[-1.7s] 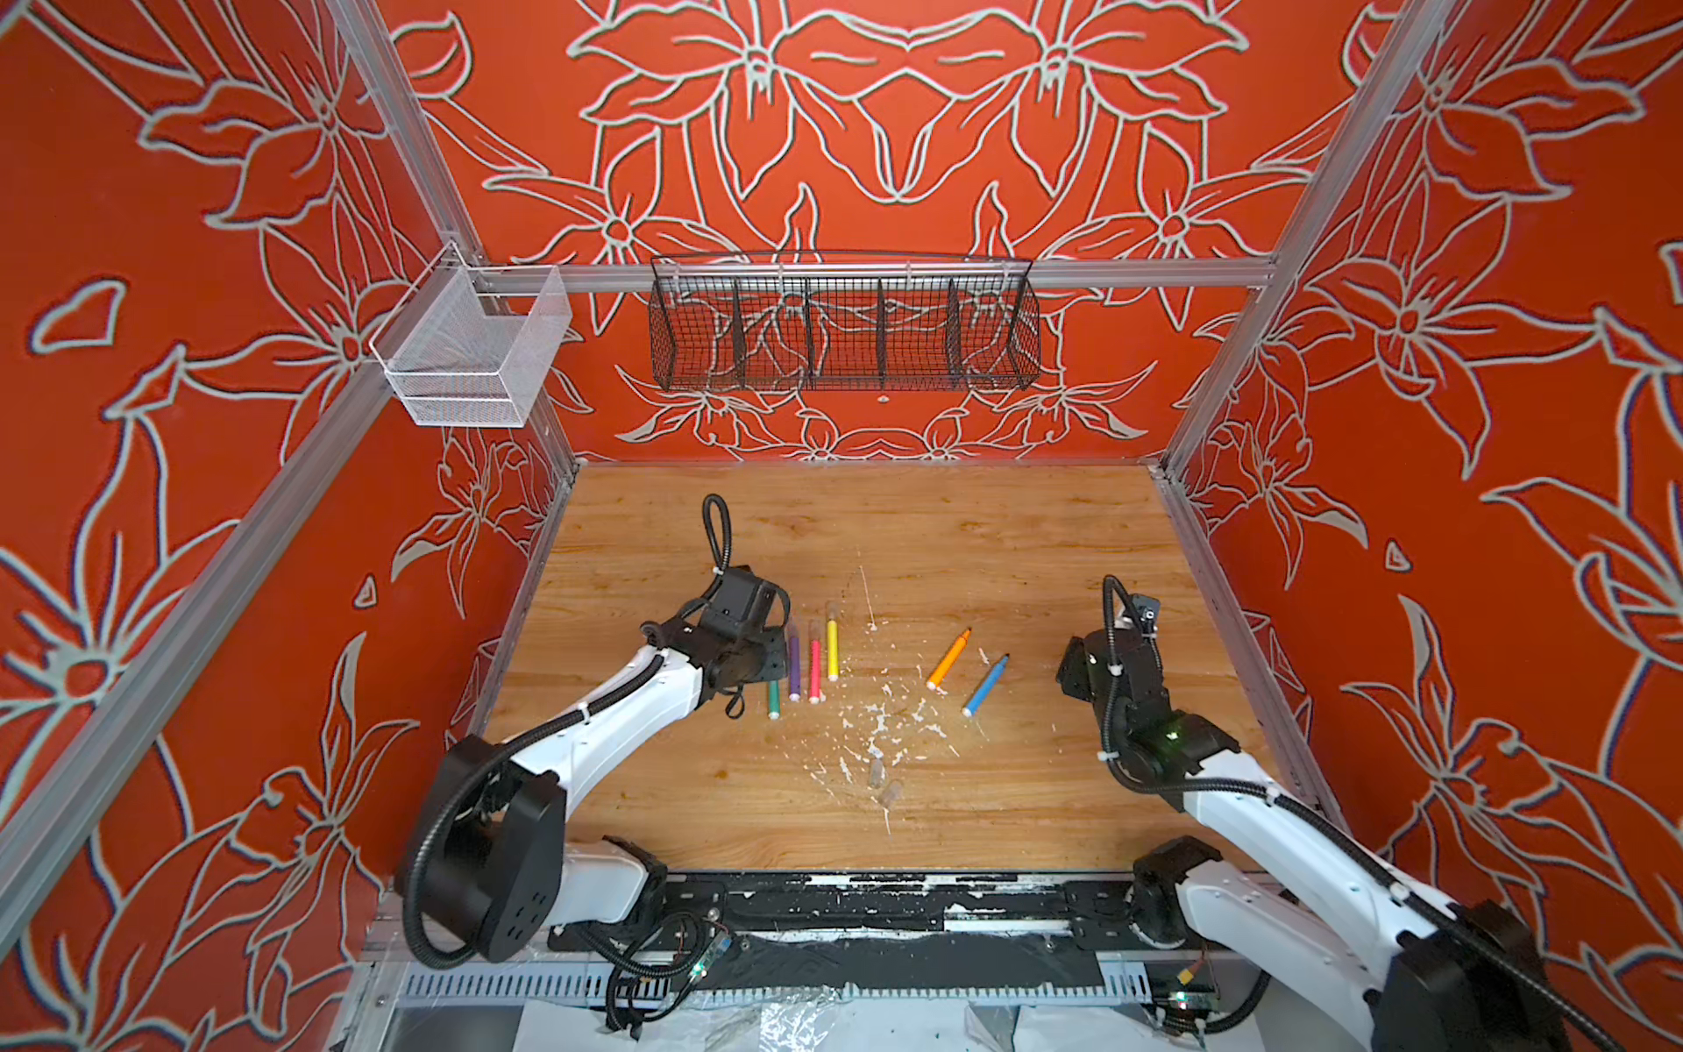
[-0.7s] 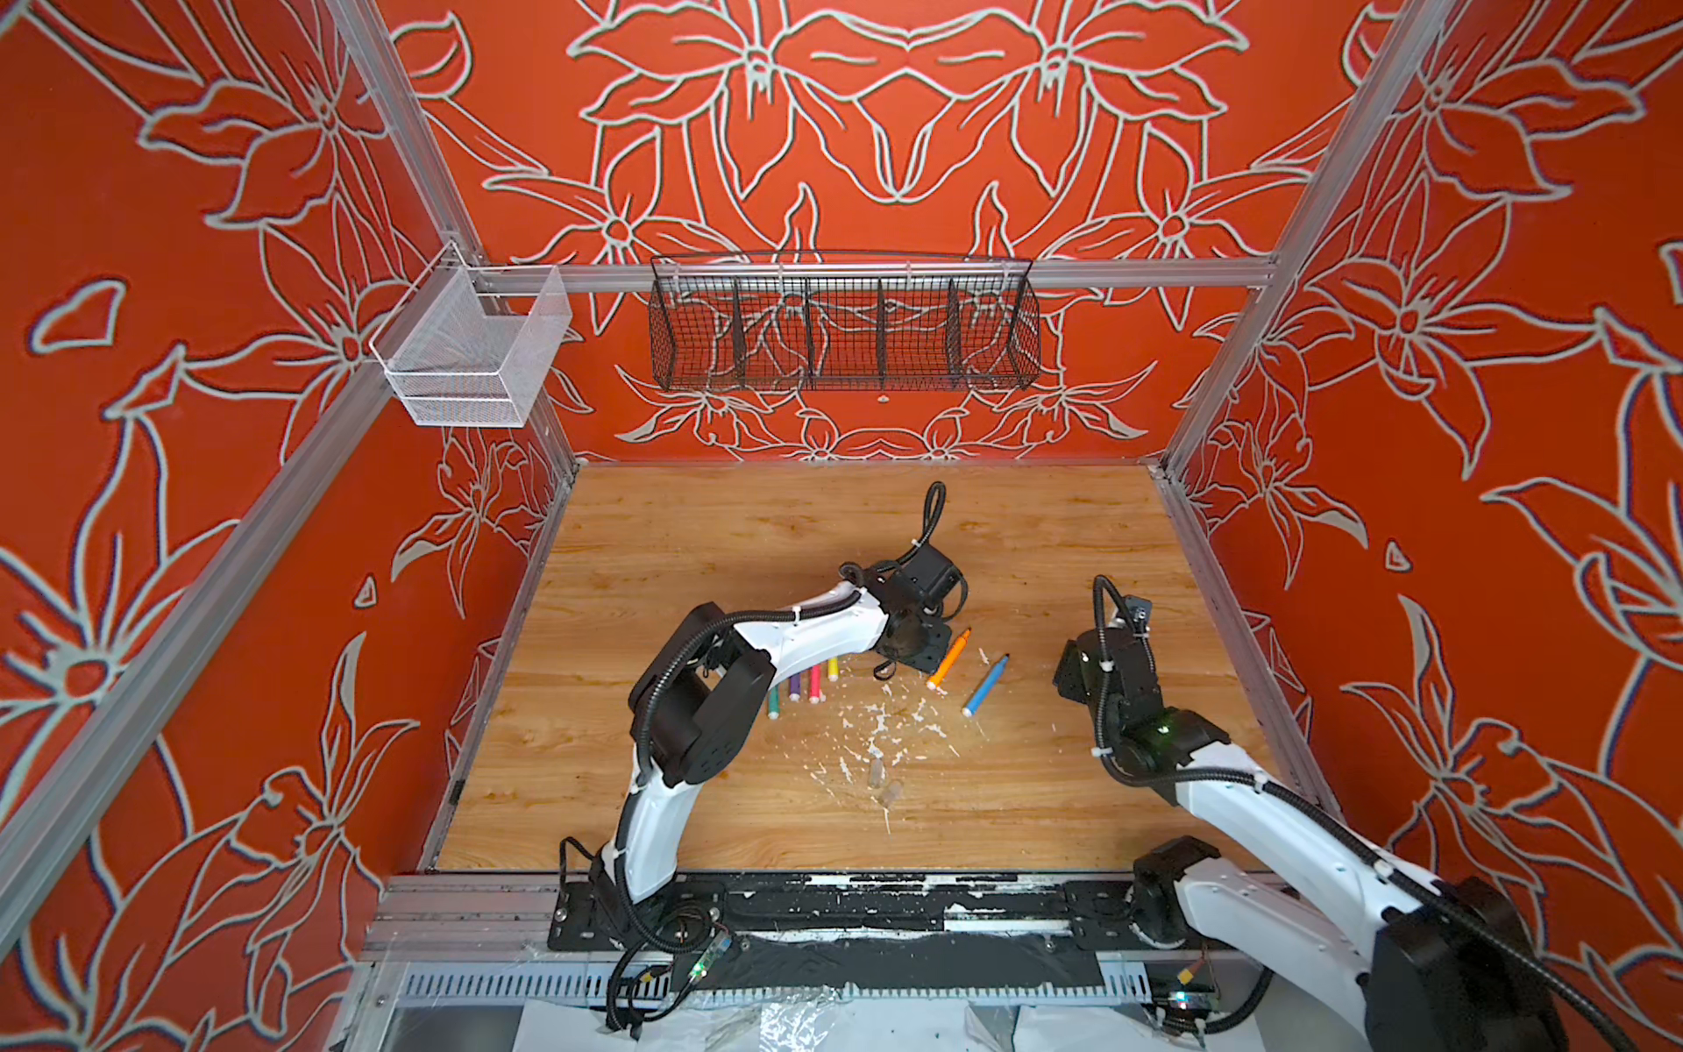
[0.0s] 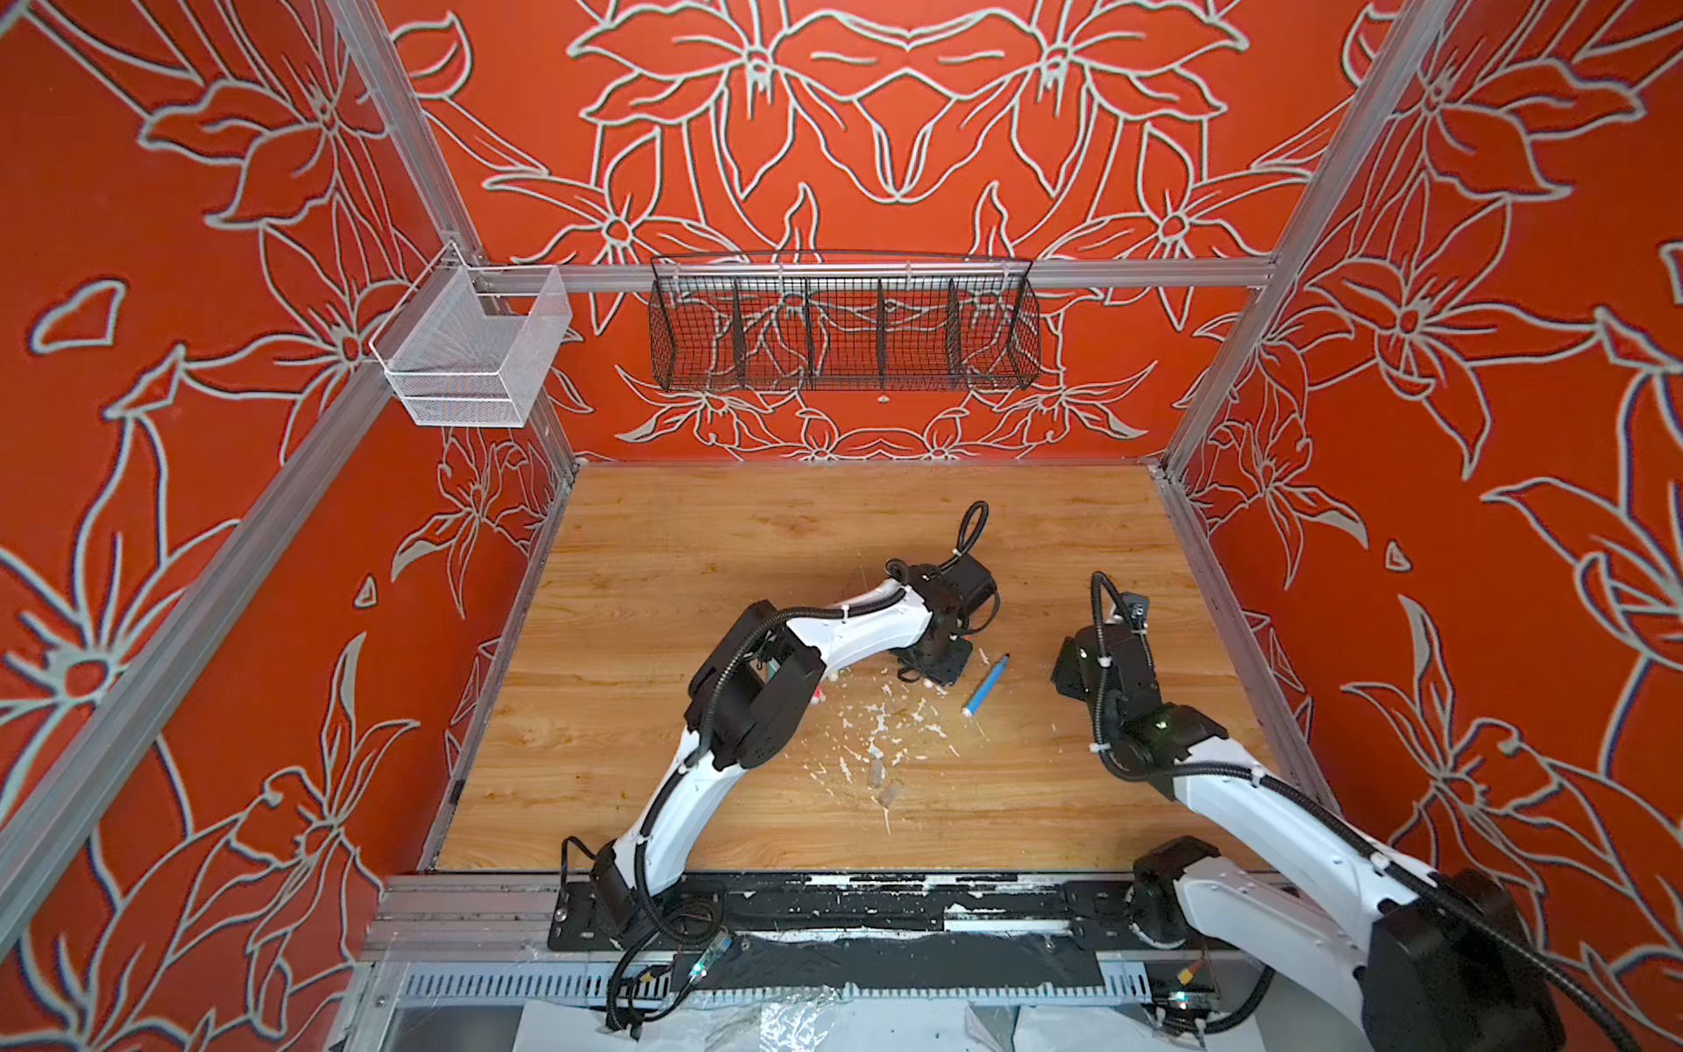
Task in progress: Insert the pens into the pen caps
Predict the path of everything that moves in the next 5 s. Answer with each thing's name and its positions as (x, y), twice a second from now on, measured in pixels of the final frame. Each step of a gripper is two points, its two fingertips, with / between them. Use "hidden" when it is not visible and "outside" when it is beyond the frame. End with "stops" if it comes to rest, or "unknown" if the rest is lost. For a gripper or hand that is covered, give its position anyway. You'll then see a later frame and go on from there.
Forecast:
orange pen: hidden hidden hidden hidden (920, 631) (926, 638) (932, 644) (928, 648) (923, 650) (883, 612) (863, 601)
robot's left gripper: (925, 664)/(943, 673) (929, 667)/(934, 670) (924, 673)/(929, 676) (909, 650)/(914, 653) (906, 654)/(911, 657) (918, 658)/(923, 662) (924, 665)/(928, 669) (918, 656)/(937, 675) (923, 660)/(932, 670) (902, 639)/(908, 643) (849, 620)/(856, 622)
robot's right gripper: (1070, 643)/(1117, 657) (1072, 640)/(1118, 654) (1068, 644)/(1114, 658) (1022, 576)/(1056, 590) (957, 597)/(986, 607) (922, 614)/(951, 621) (931, 613)/(939, 615) (916, 623)/(923, 625) (909, 625)/(915, 627) (923, 629)/(942, 631) (904, 735)/(935, 728)

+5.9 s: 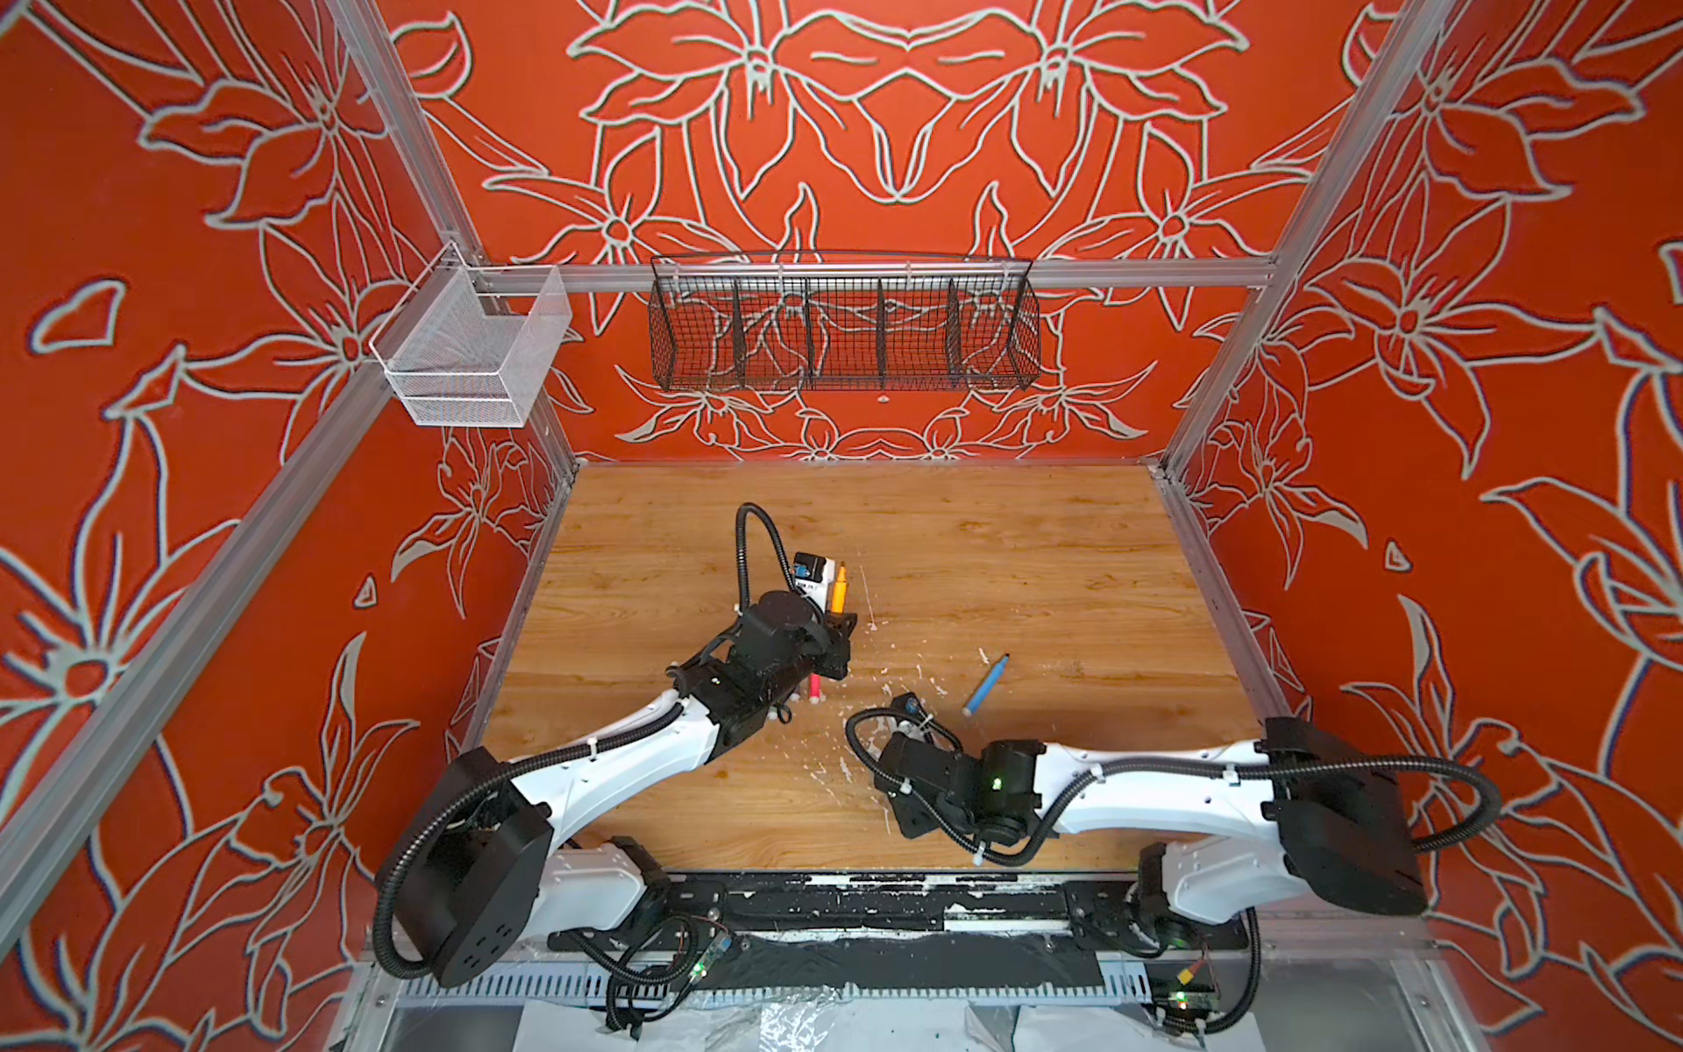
orange pen: (839, 597) (839, 597) (837, 597) (836, 598) (836, 599) (836, 600) (838, 601) (840, 606) (863, 625) (872, 633) (871, 636)
clear pen cap: hidden hidden hidden hidden hidden hidden hidden hidden (923, 581) (898, 577) (887, 580)
robot's left gripper: (844, 615)/(852, 617) (844, 615)/(851, 617) (844, 615)/(851, 617) (842, 620)/(849, 621) (843, 620)/(850, 621) (843, 619)/(850, 621) (845, 619)/(852, 621) (849, 625)/(856, 628) (875, 641)/(881, 645) stops
robot's right gripper: (890, 796)/(921, 783) (875, 796)/(910, 781) (881, 798)/(916, 783) (899, 801)/(931, 788) (889, 794)/(912, 785) (888, 787)/(902, 782) (901, 774)/(910, 771) (952, 667)/(961, 667) (932, 586)/(941, 587) (895, 571)/(903, 573) (883, 571)/(891, 572)

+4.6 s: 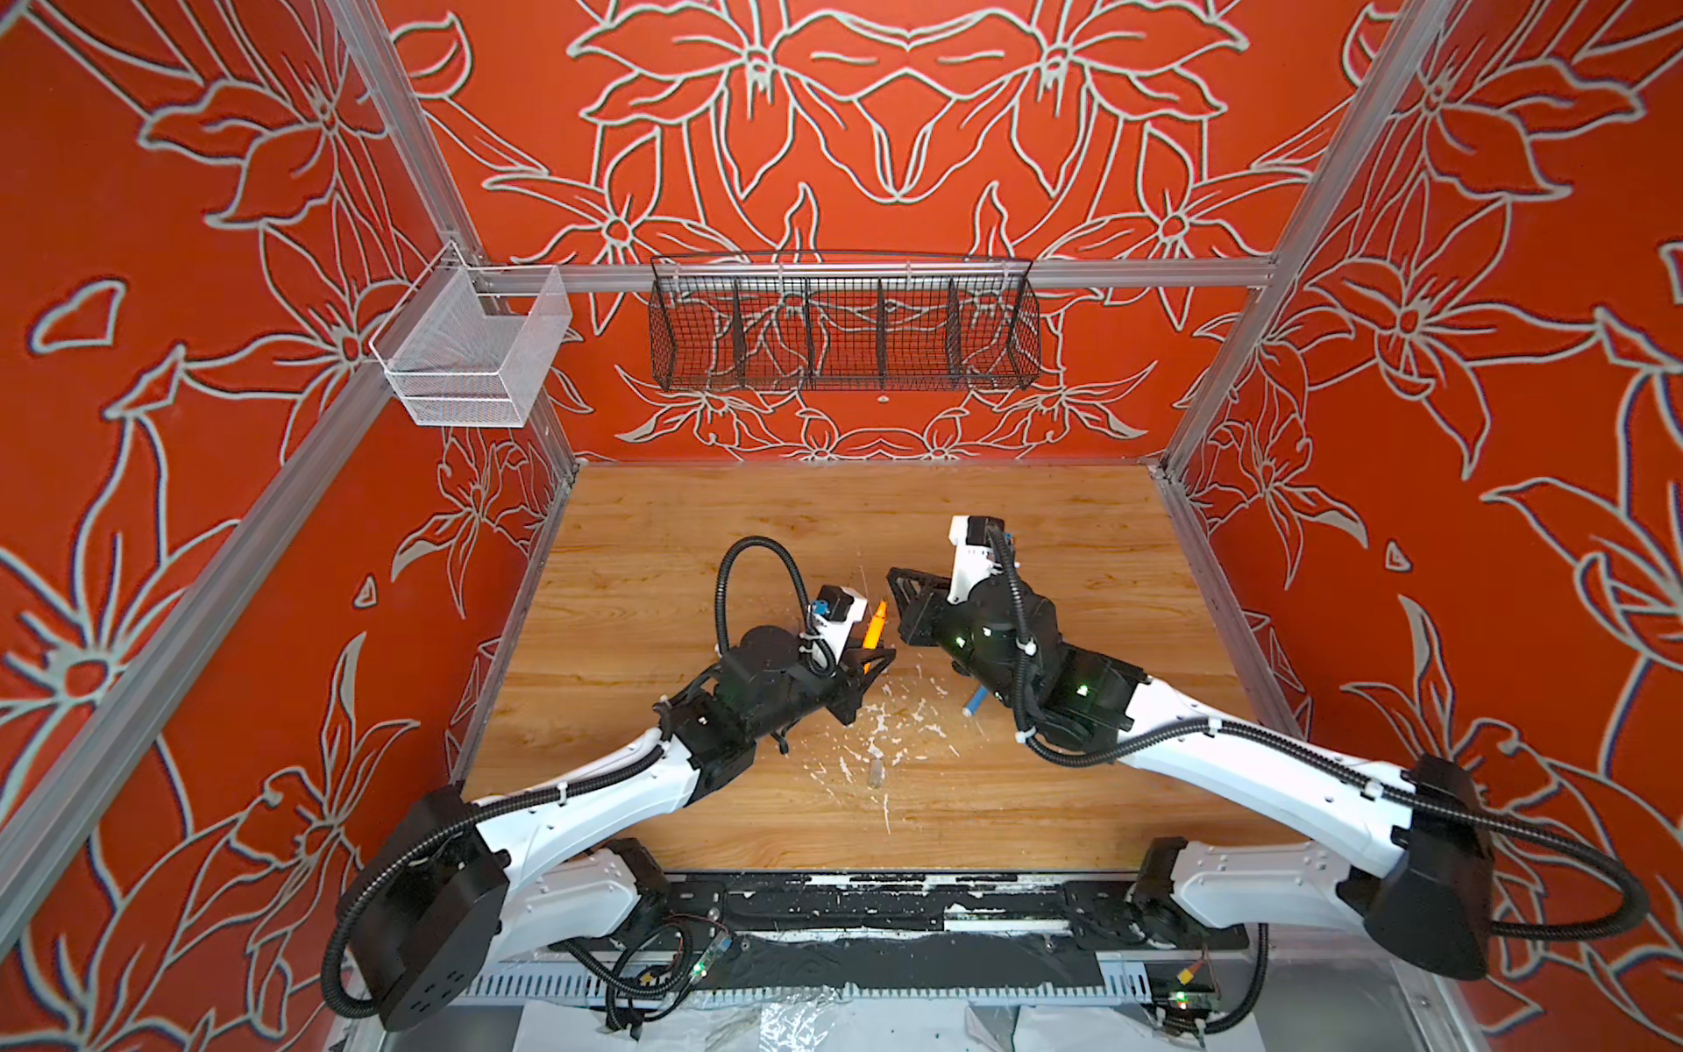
clear pen cap: (891, 576) (886, 581) (881, 587) (884, 600) (889, 611) (886, 600) (894, 611) hidden hidden hidden hidden
robot's right gripper: (890, 573)/(898, 574) (881, 571)/(888, 572) (876, 581)/(883, 582) (879, 598)/(887, 598) (882, 612)/(888, 611) (880, 653)/(902, 646) (892, 608)/(918, 604) (882, 594)/(901, 592) (885, 593)/(893, 593) (879, 608)/(887, 607) (880, 591)/(888, 591)

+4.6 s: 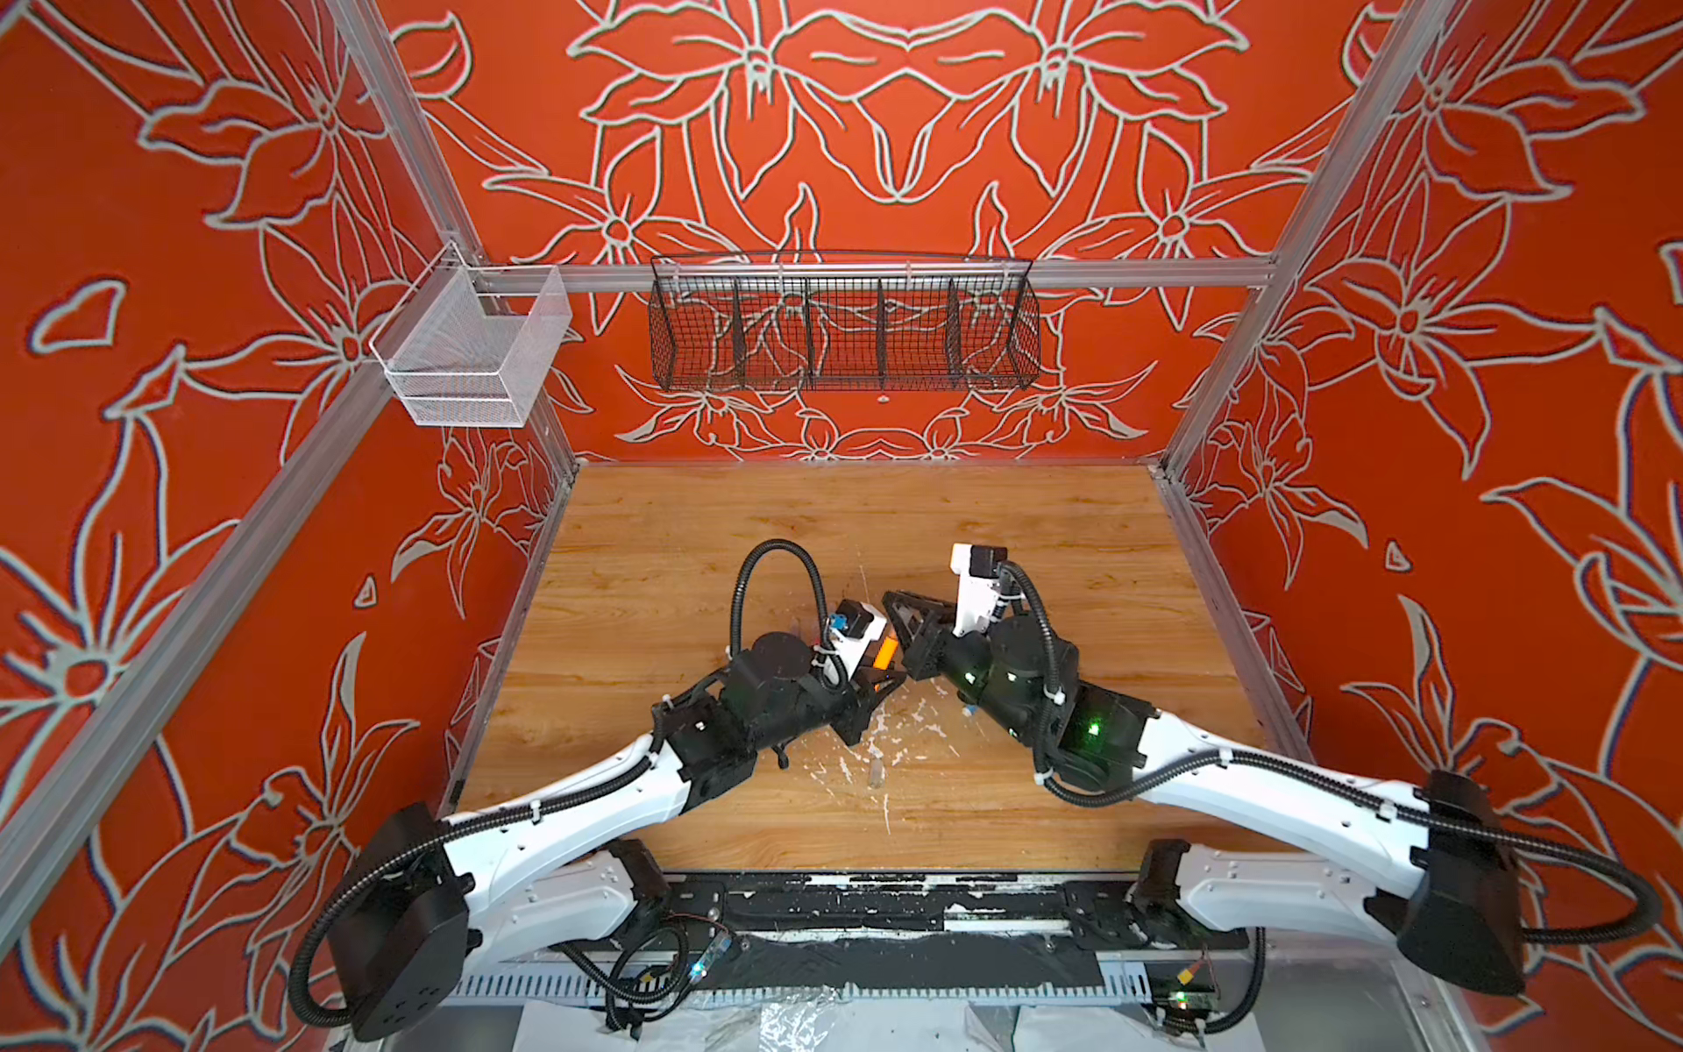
robot's left gripper: (894, 663)/(899, 669) (896, 641)/(903, 647) (890, 633)/(896, 639) (833, 668)/(840, 669) (844, 686)/(852, 686) (866, 666)/(873, 667) (849, 671)/(860, 672) (882, 663)/(903, 668) (953, 679)/(979, 694) (970, 694)/(989, 706) (975, 696)/(980, 699)
robot's right gripper: (880, 605)/(887, 604) (881, 589)/(889, 589) (896, 630)/(913, 626) (992, 609)/(1037, 605) (1086, 627)/(1137, 642) (1093, 634)/(1143, 651) (1097, 629)/(1147, 647) (1101, 628)/(1151, 648) stops

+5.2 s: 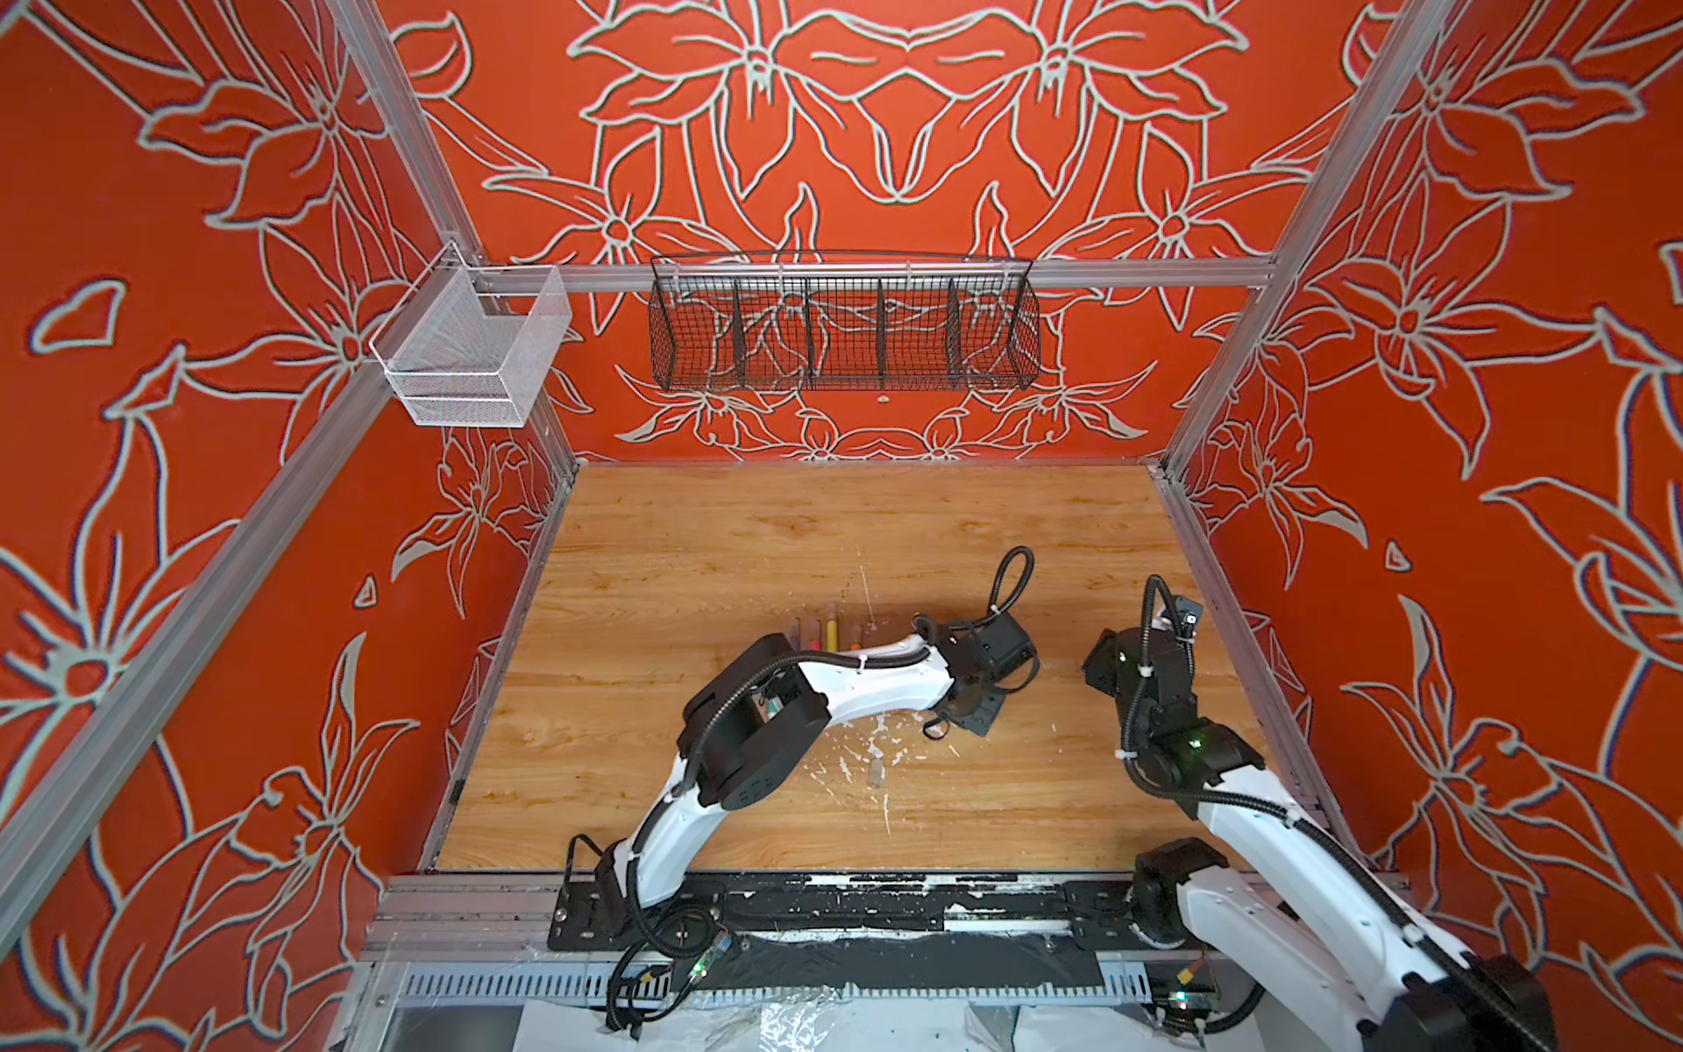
blue pen: hidden (963, 621) (961, 643) (960, 665) (958, 675) (951, 663) (877, 627) (797, 602) (779, 604) stops
robot's left gripper: (965, 703)/(969, 706) (940, 646)/(945, 650) (931, 675)/(935, 680) (945, 689)/(950, 694) (937, 680)/(952, 696) (947, 690)/(949, 692) (848, 627)/(855, 629) (789, 622)/(796, 622) stops
robot's right gripper: (1107, 632)/(1150, 653) (1043, 629)/(1077, 642) (972, 640)/(999, 646) (951, 649)/(964, 651) (937, 660)/(942, 661) (934, 661)/(940, 662) (914, 679)/(937, 678) (875, 748)/(903, 738) (852, 769)/(881, 755) (853, 775)/(881, 762) (873, 780)/(893, 772)

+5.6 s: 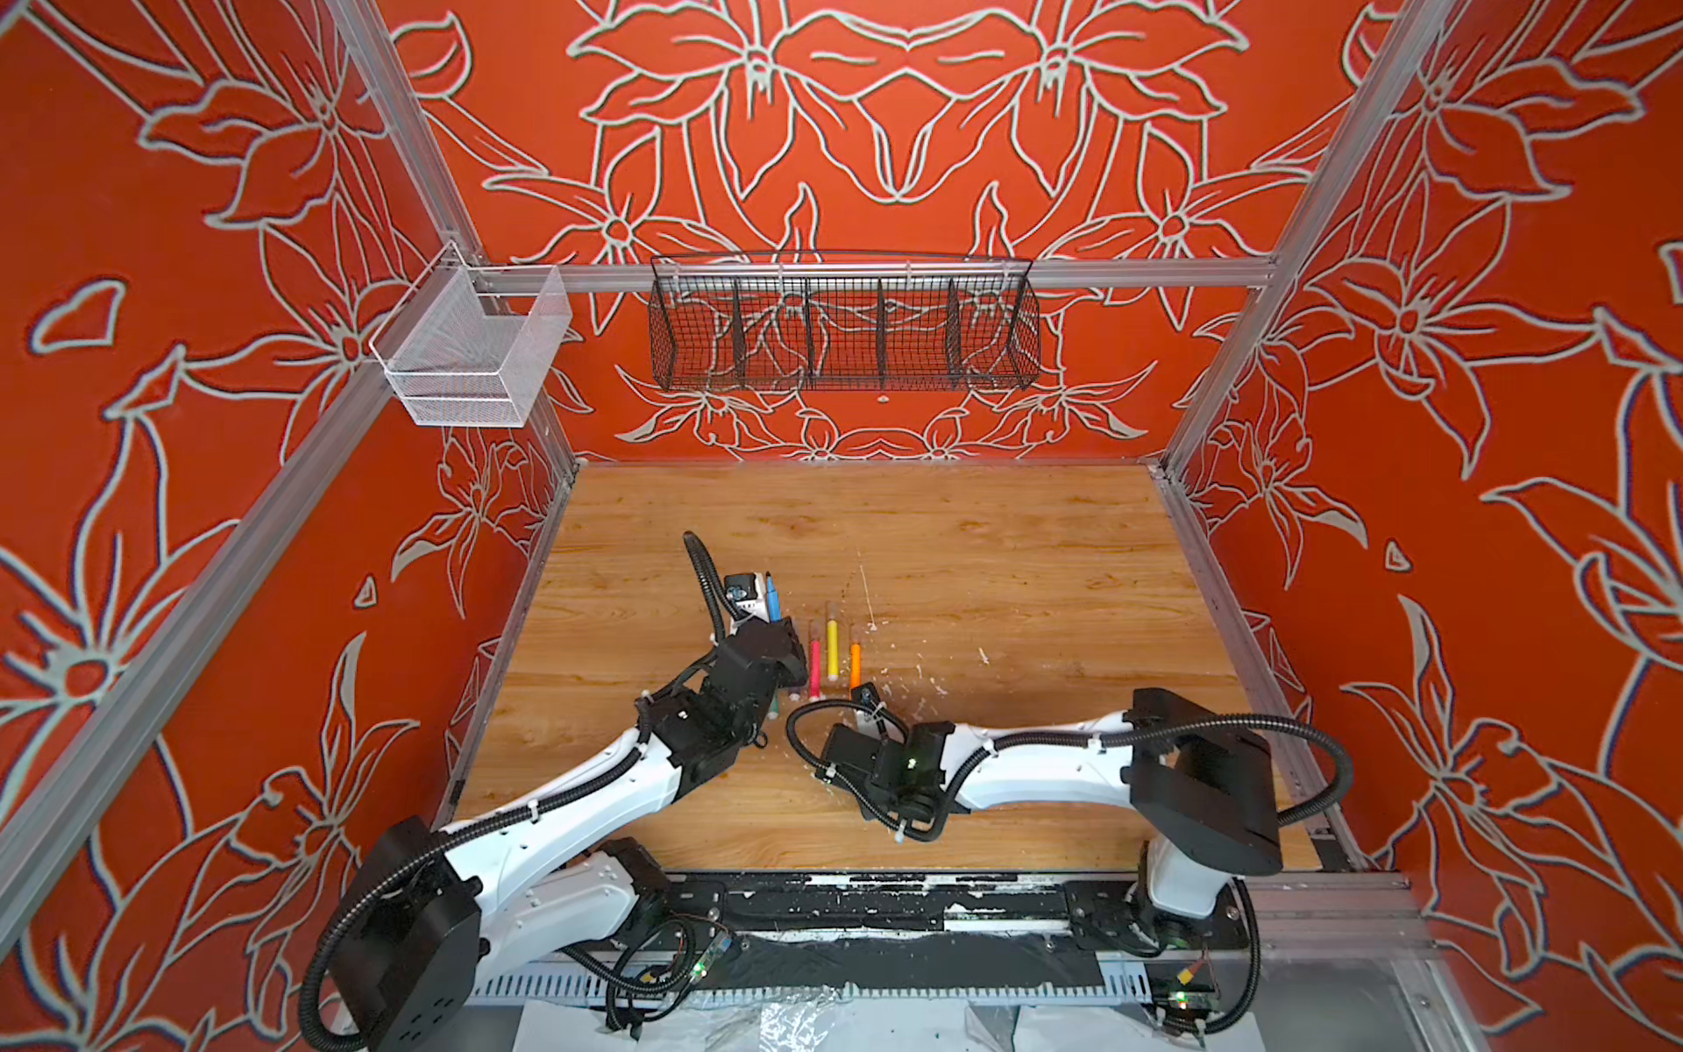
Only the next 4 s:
blue pen: (773, 605) (773, 605) (810, 605) (865, 634) (912, 660) (920, 668) (918, 667) (910, 667) (899, 676)
clear pen cap: hidden hidden hidden hidden (967, 598) (941, 594) (937, 605) (927, 609) (913, 613)
robot's left gripper: (778, 622)/(785, 622) (779, 622)/(786, 622) (816, 624)/(822, 625) (880, 645)/(886, 648) (919, 675)/(924, 680) (926, 684)/(930, 690) (923, 680)/(927, 685) (916, 677)/(921, 681) (908, 686)/(912, 690)
robot's right gripper: (875, 774)/(891, 768) (877, 768)/(886, 765) (935, 704)/(944, 703) (962, 631)/(971, 632) (960, 601)/(966, 602) (934, 595)/(941, 595) (927, 607)/(934, 607) (921, 614)/(928, 613) (902, 620)/(909, 619)

